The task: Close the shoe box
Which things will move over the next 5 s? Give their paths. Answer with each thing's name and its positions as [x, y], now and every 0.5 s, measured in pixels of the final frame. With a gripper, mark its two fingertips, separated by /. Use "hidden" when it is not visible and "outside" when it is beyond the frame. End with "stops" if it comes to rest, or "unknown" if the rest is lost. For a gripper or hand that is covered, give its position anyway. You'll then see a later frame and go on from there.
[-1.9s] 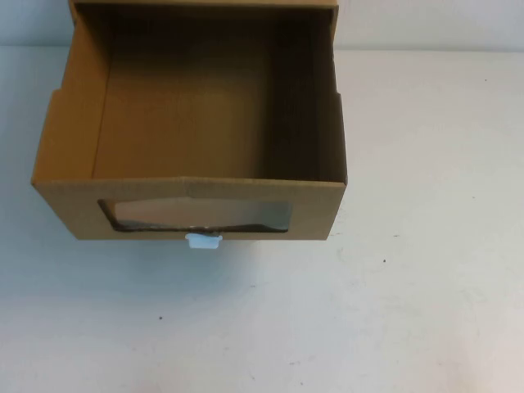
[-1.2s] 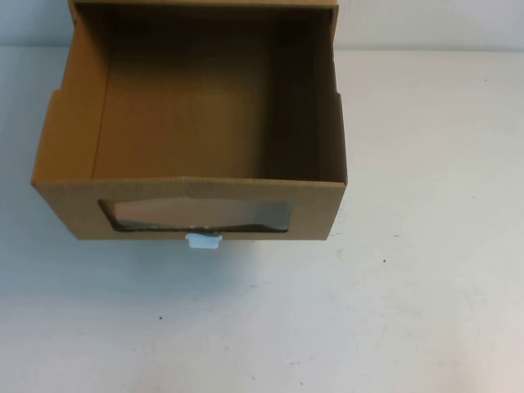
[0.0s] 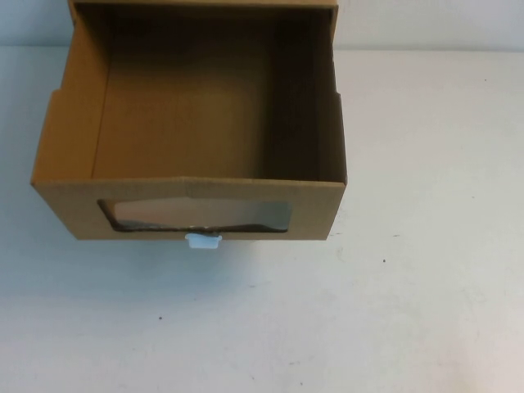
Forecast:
brown cardboard shoe box drawer: [193, 129] [193, 129] [193, 129] [193, 129] [193, 129] [193, 129] [193, 129] [193, 129] [194, 132] [196, 120] [198, 104]
right gripper: outside outside outside outside outside outside [447, 208]/[447, 223] [302, 205]/[308, 224] [234, 205]/[242, 223] [224, 175]/[230, 192] [223, 138]/[228, 154]

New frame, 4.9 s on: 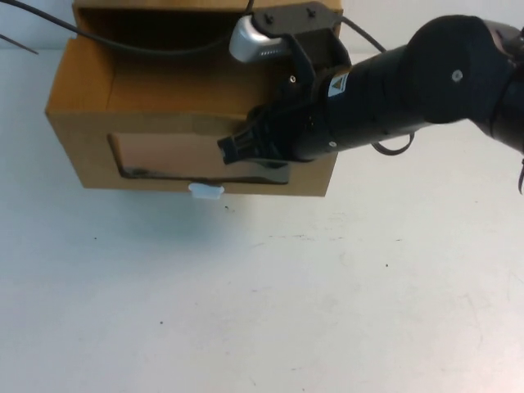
brown cardboard shoe box drawer: [198, 106] [199, 96] [201, 86] [204, 73] [205, 62] [205, 61] [204, 54] stops
right gripper: [220, 145]/[226, 160] [232, 110]/[236, 126] [243, 75]/[246, 91] [249, 44]/[251, 60] [249, 33]/[251, 47] [253, 27]/[255, 41] [277, 16]/[282, 32] [414, 94]/[419, 114] outside outside outside

